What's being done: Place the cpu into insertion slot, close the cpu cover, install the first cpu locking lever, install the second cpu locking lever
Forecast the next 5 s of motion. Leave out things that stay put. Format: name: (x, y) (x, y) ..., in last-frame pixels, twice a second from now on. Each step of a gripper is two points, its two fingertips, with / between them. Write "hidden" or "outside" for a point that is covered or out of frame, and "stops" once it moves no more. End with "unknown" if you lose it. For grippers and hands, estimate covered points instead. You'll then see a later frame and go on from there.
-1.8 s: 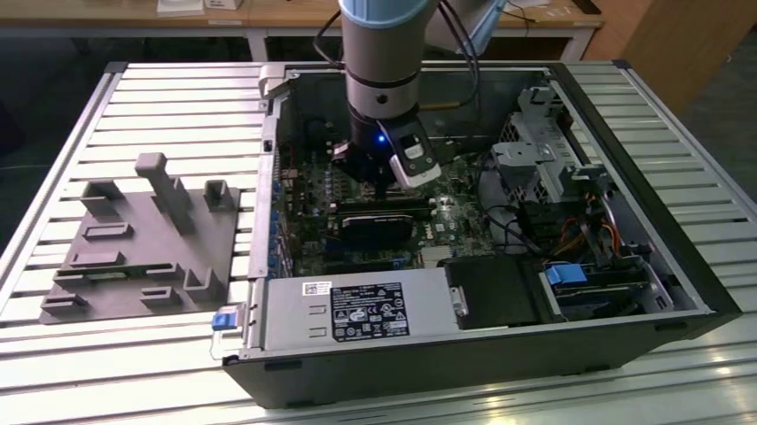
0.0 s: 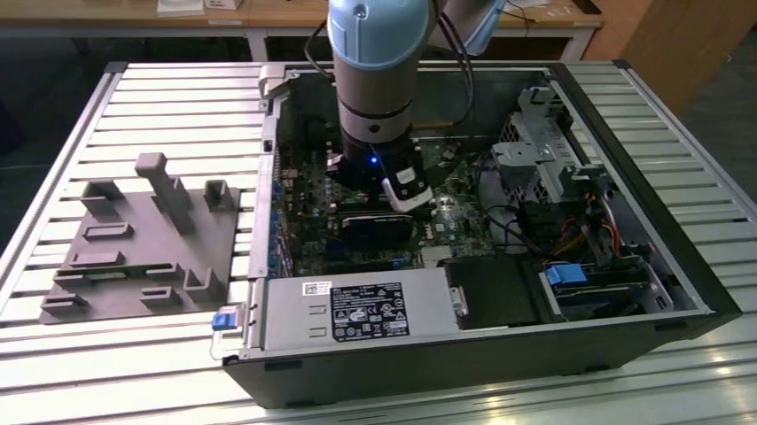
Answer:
gripper: (375, 199)/(375, 199) (372, 200)/(372, 200) (369, 198)/(369, 198) (367, 197)/(367, 197) (364, 196)/(364, 196) stops

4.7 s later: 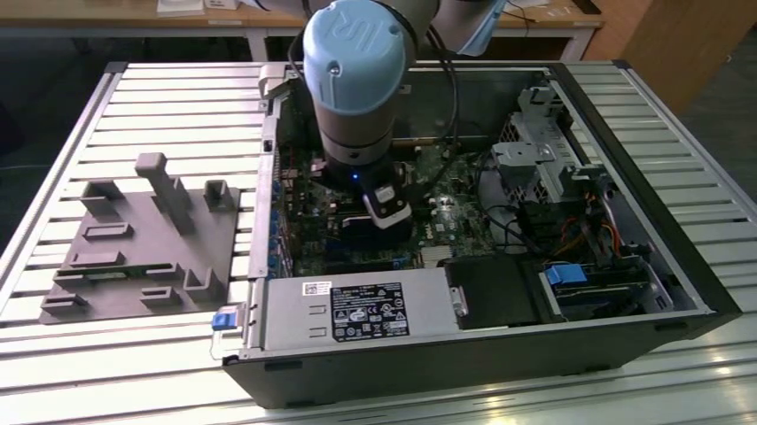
gripper: (361, 195)/(360, 195) (361, 191)/(361, 191) (361, 184)/(361, 184) (362, 178)/(362, 178) (363, 185)/(362, 185) (367, 187)/(367, 187) (373, 187)/(373, 187) (379, 187)/(378, 187) stops

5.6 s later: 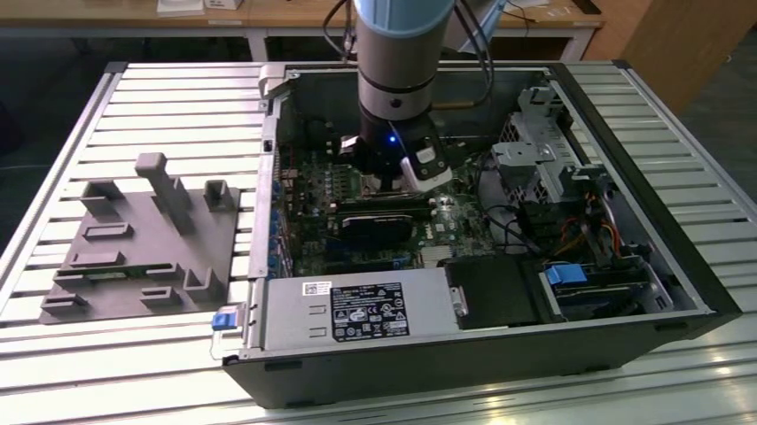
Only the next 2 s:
gripper: (389, 185)/(389, 185) (396, 183)/(396, 183) (396, 177)/(396, 177) (395, 174)/(395, 174) (395, 170)/(395, 170)

